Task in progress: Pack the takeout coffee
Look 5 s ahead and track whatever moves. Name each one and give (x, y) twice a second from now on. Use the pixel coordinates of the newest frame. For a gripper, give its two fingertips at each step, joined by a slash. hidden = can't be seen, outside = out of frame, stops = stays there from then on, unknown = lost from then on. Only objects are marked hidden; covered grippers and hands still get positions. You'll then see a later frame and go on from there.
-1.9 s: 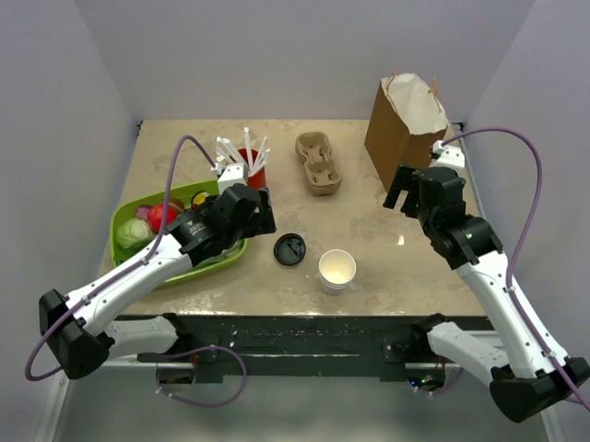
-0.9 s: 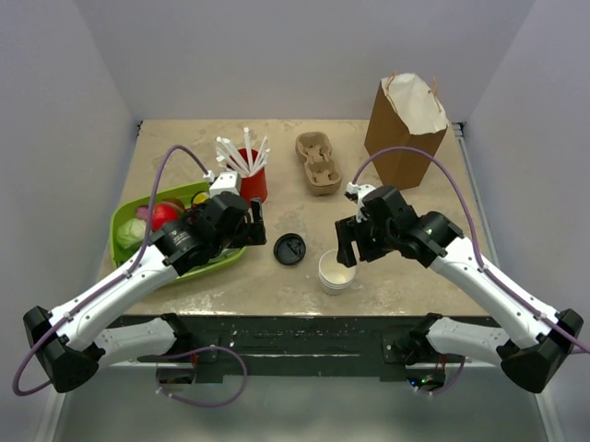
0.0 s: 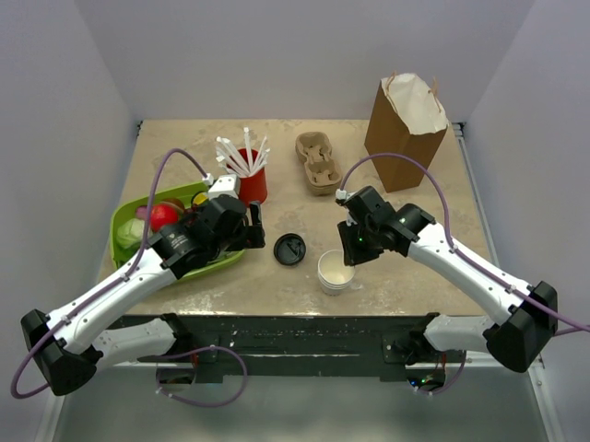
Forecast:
single white paper cup: (336, 270) (331, 266) (325, 262) (324, 262) (321, 262) (320, 260) (322, 245) (332, 216) (336, 212) stops
stack of white paper cups: (336, 273) (331, 268) (325, 264) (324, 264) (321, 264) (320, 264) (316, 261) (313, 257) stops
robot's left gripper: (228, 234)/(262, 232) (229, 234)/(263, 233) (242, 237)/(274, 237) (269, 264)/(295, 267) (280, 265)/(304, 267) (279, 270)/(304, 272) (278, 259)/(303, 262) (269, 236)/(297, 239) (255, 232)/(284, 232) (258, 241)/(286, 242) (257, 241)/(286, 242)
robot's right gripper: (346, 262)/(352, 260) (348, 260)/(348, 260) (342, 254)/(342, 254) (342, 254)/(342, 254) (336, 255)/(337, 255) (333, 257)/(333, 257) (336, 237)/(336, 237) (354, 202)/(354, 202) (353, 208)/(353, 208) (347, 210)/(357, 212) (323, 221)/(348, 219)

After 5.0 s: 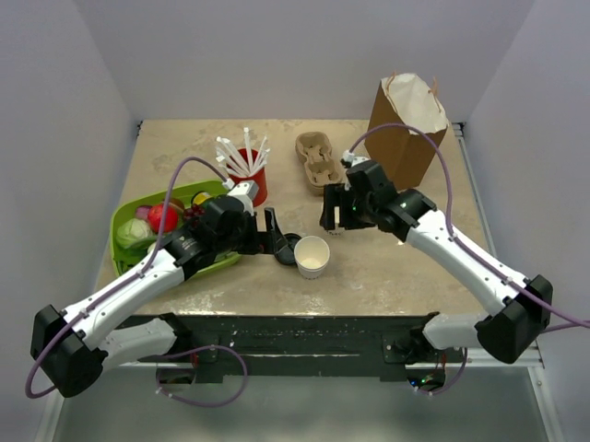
stack of white paper cups: (313, 257) (313, 257) (315, 258) (357, 248) (391, 241) stops
black sip lid: (289, 249) (289, 249) (289, 249) (289, 249) (289, 249) (289, 249) (289, 249) (290, 248) (293, 242) (315, 232) (310, 249)
robot's left gripper: (257, 241)/(286, 242) (252, 246)/(281, 247) (252, 249)/(280, 248) (254, 253)/(282, 252) (276, 242)/(305, 244) (294, 242)/(312, 244) (302, 245)/(311, 246) (305, 248)/(305, 248) (305, 238)/(305, 238) (318, 239)/(318, 239) (312, 262)/(312, 262)
robot's right gripper: (323, 221)/(348, 219) (320, 250)/(336, 247) (329, 254)/(332, 253) (382, 243)/(385, 243) (404, 242)/(412, 243) (414, 209)/(445, 218) (416, 205)/(446, 214) (418, 204)/(450, 214) (409, 203)/(441, 210) (360, 216)/(384, 204) (348, 252)/(344, 218)

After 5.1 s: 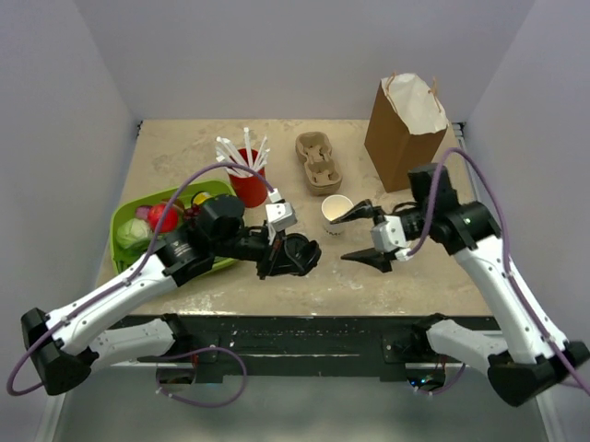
black sip lid: (305, 257) (304, 256) (312, 242) (324, 218) (334, 199) (339, 202) (343, 204) stops
robot's left gripper: (303, 269)/(303, 269) (300, 269)/(300, 269) (299, 270)/(299, 270) (278, 225)/(300, 247) (277, 189)/(309, 193) (299, 196)/(325, 198) (308, 205)/(333, 207) (309, 210)/(334, 211) (316, 211)/(337, 208) stops
robot's right gripper: (340, 256)/(330, 224) (319, 271)/(303, 248) (311, 268)/(306, 262) (302, 247)/(301, 241) (335, 198)/(337, 197) (340, 197)/(343, 197) (340, 201)/(344, 202) (342, 199)/(349, 200) (344, 201)/(354, 202) stops

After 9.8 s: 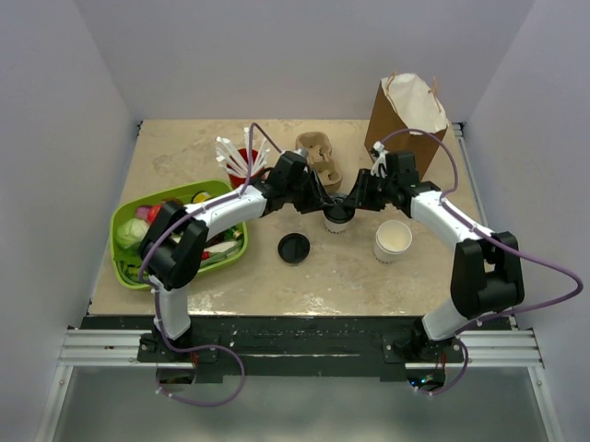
single white paper cup: (338, 215) (338, 215) (338, 215) (338, 215) (336, 216) (335, 218) (334, 220) (336, 222) (336, 223) stops
black sip lid: (339, 208) (339, 208) (339, 208) (339, 208) (337, 210) (335, 211) (335, 213) (337, 215) (337, 217) stops
robot's left gripper: (322, 208)/(331, 204) (315, 210)/(334, 204) (311, 209)/(336, 204) (312, 215)/(335, 210) (315, 215)/(333, 211) (317, 208)/(329, 205) (318, 206)/(330, 204) (311, 205)/(333, 204) (308, 210)/(330, 209) (314, 215)/(330, 212) (325, 215)/(331, 213)
robot's right gripper: (347, 205)/(354, 206) (347, 204)/(361, 205) (343, 195)/(359, 195) (341, 201)/(354, 196) (335, 202)/(344, 198) (336, 205)/(343, 204) (342, 214)/(350, 216) (345, 209)/(359, 212) (342, 202)/(355, 202) (339, 209)/(348, 210) (345, 218)/(348, 218)

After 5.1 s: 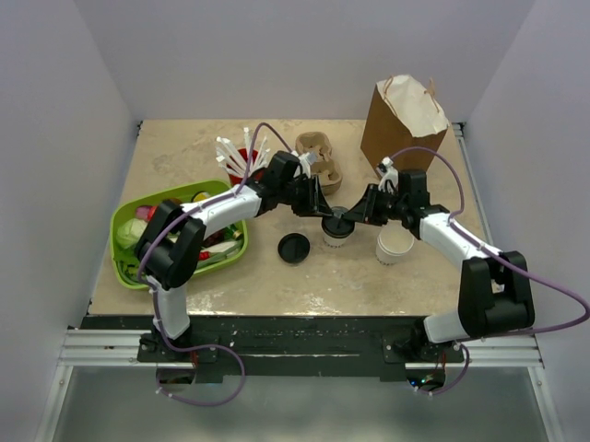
single white paper cup: (337, 228) (337, 228) (337, 227) (337, 227) (337, 227) (336, 227) (334, 227) (332, 230) (332, 230) (328, 229) (317, 227)
black sip lid: (338, 222) (338, 222) (338, 221) (337, 221) (337, 221) (337, 221) (334, 222) (332, 225) (332, 225) (328, 224) (318, 221)
robot's left gripper: (325, 214)/(331, 213) (314, 213)/(333, 211) (305, 187)/(330, 187) (282, 186)/(311, 186) (306, 213)/(329, 213) (317, 218)/(331, 217) (320, 216)/(329, 215) (307, 209)/(331, 210) (304, 205)/(328, 206) (307, 220)/(329, 220) (301, 219)/(319, 217)
robot's right gripper: (346, 218)/(349, 219) (345, 210)/(357, 212) (349, 177)/(373, 175) (342, 183)/(364, 178) (337, 210)/(357, 211) (337, 212)/(346, 212) (337, 213)/(343, 213) (335, 205)/(354, 203) (332, 214)/(354, 213) (333, 227)/(348, 228) (321, 223)/(331, 224)

